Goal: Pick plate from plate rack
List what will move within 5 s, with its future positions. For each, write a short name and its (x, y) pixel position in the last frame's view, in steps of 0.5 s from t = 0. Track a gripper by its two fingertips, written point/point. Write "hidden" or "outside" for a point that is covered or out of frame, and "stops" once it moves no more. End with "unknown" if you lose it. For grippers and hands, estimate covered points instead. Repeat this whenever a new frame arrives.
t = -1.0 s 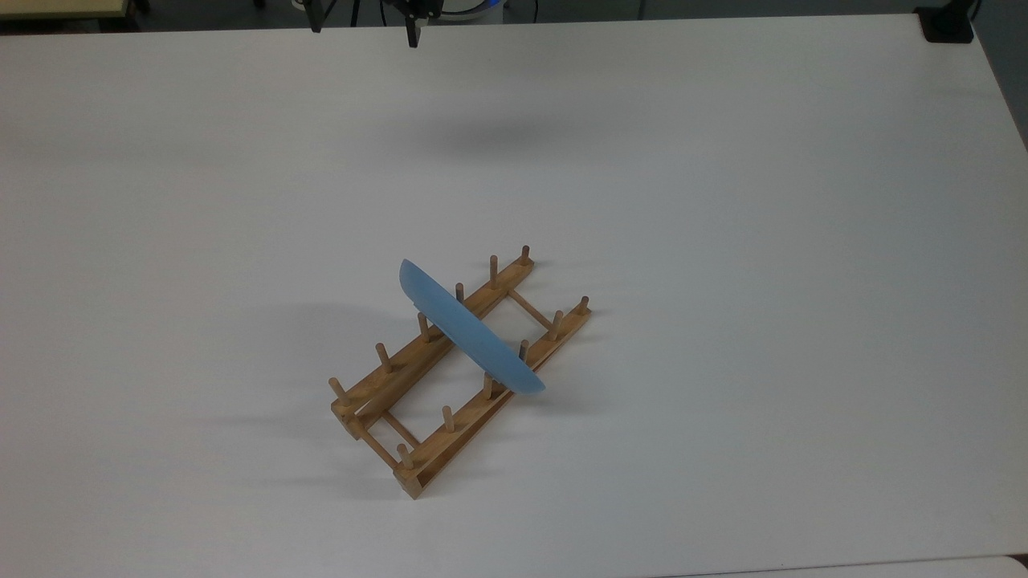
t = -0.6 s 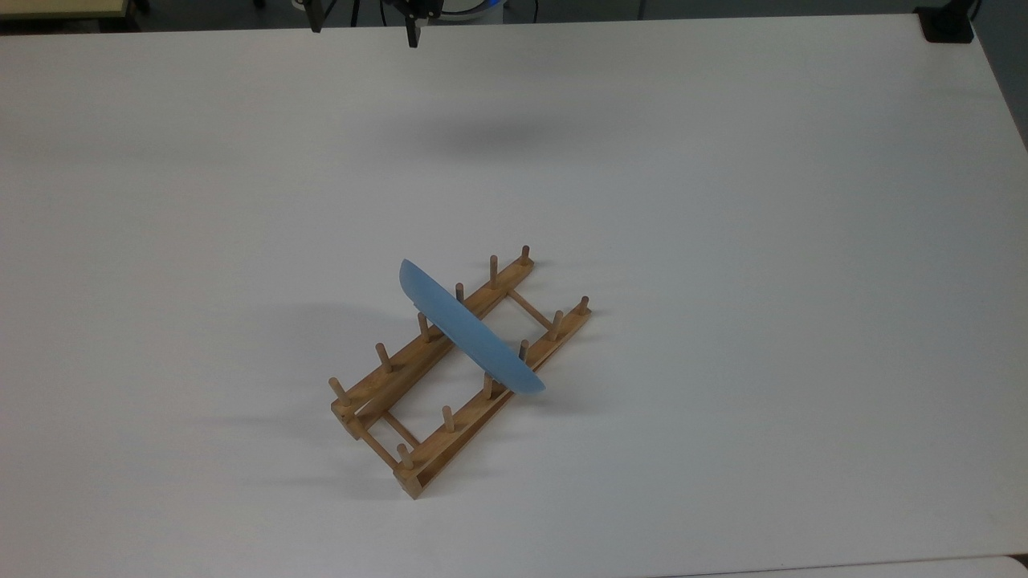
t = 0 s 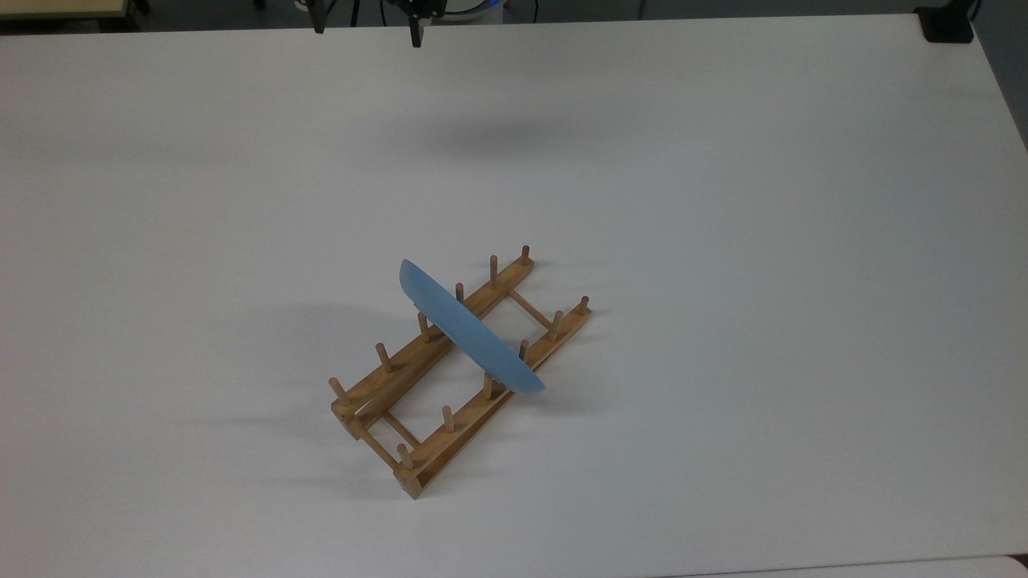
blue plate: (469, 328) (469, 328) (469, 328) (469, 328) (469, 329) (464, 328) (461, 329) (452, 316) (421, 288) (437, 242) (467, 144)
gripper: (327, 32)/(415, 44) (349, 77)/(442, 82) (328, 195)/(418, 204) (359, 252)/(411, 256) (392, 267)/(428, 268) (406, 280)/(420, 280) (405, 279)/(409, 279) (382, 264)/(385, 264) (308, 226)/(313, 227) (347, 202)/(351, 202) (380, 141)/(384, 140)

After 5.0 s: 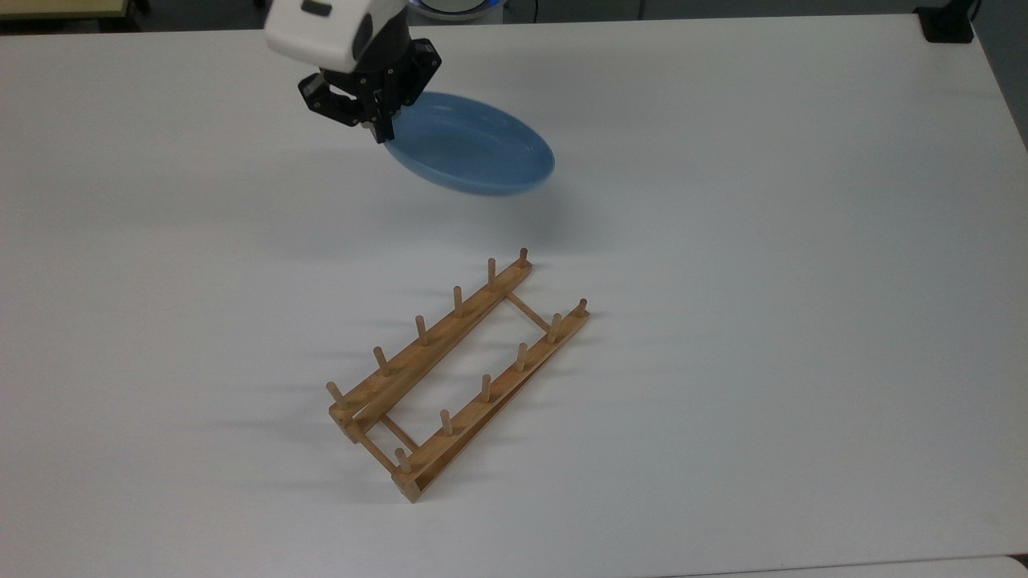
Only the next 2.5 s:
gripper: (380, 141)/(384, 140) (396, 159)/(399, 157) (408, 179)/(410, 177) (396, 186)/(416, 165) (341, 140)/(414, 111) (316, 58)/(405, 61)

